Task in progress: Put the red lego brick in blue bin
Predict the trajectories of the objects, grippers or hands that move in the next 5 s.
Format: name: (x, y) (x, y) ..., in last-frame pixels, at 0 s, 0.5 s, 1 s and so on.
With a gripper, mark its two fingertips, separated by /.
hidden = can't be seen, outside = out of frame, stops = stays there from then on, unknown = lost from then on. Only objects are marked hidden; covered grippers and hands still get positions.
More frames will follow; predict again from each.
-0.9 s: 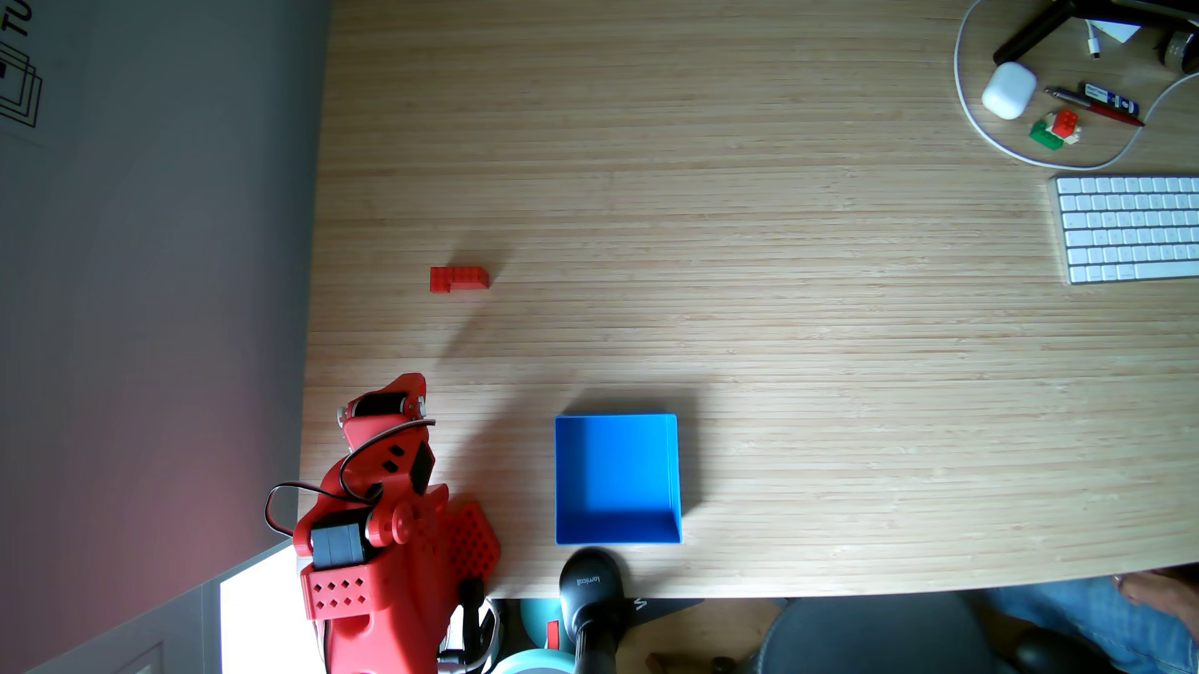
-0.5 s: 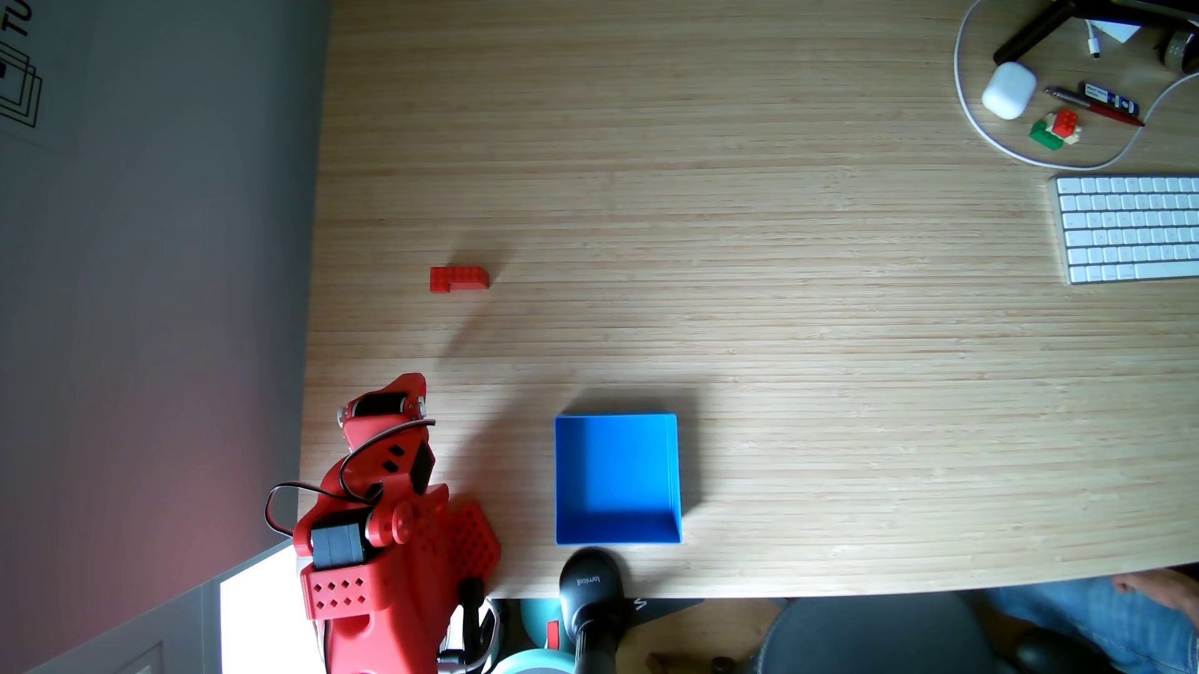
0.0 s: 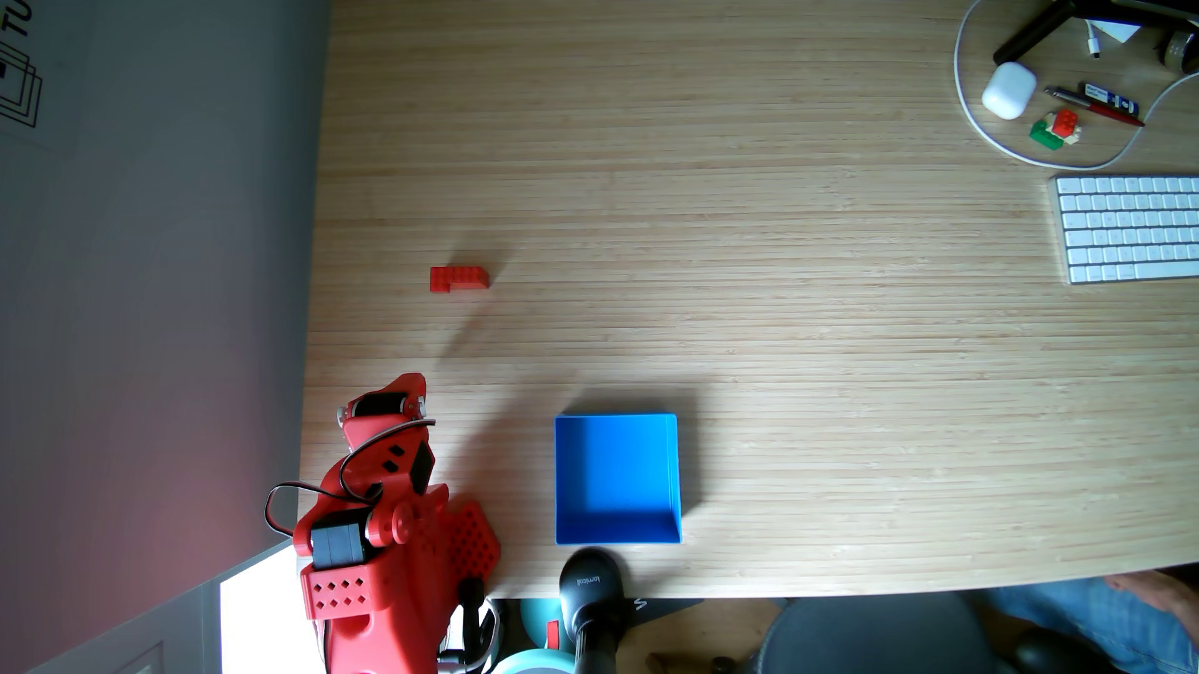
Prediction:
red robot gripper: (418, 374)/(416, 386) (418, 374)/(416, 386) (418, 374)/(416, 386) (418, 374)/(416, 386) (418, 374)/(416, 386) (403, 361)/(401, 373) (429, 279)/(417, 322) (453, 216)/(433, 283) (469, 232)/(451, 293) (475, 248)/(459, 299) (472, 265)/(460, 302)

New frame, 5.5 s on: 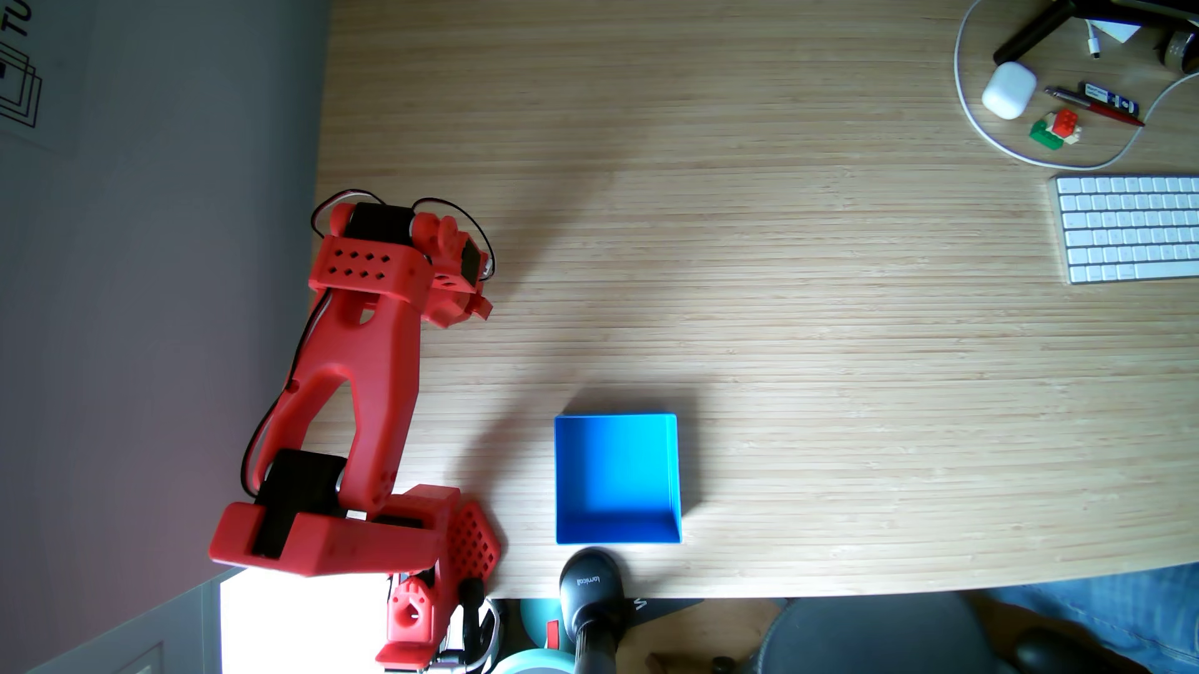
red lego brick: (467, 296) hidden (620, 459) (614, 467) (608, 473) (611, 472) (612, 478) hidden (628, 476) stops
red robot gripper: (470, 283)/(461, 305) (568, 344)/(553, 364) (622, 418)/(606, 438) (626, 460)/(611, 480) (621, 466)/(606, 486) (624, 463)/(608, 485) (629, 466)/(610, 491) (640, 438)/(611, 491) (611, 356)/(582, 401) (553, 336)/(531, 370) (491, 334)/(476, 359)

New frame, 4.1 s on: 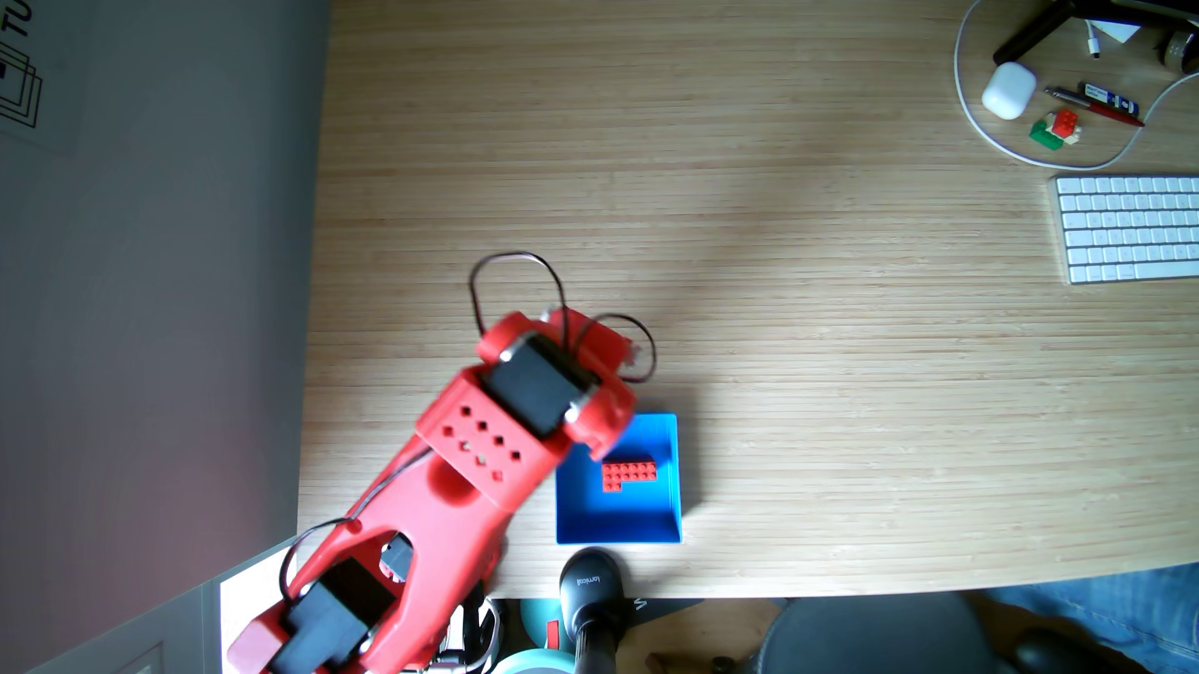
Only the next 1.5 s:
red robot gripper: (603, 337)/(575, 378) (541, 335)/(520, 368) (478, 333)/(465, 357) (416, 331)/(410, 346)

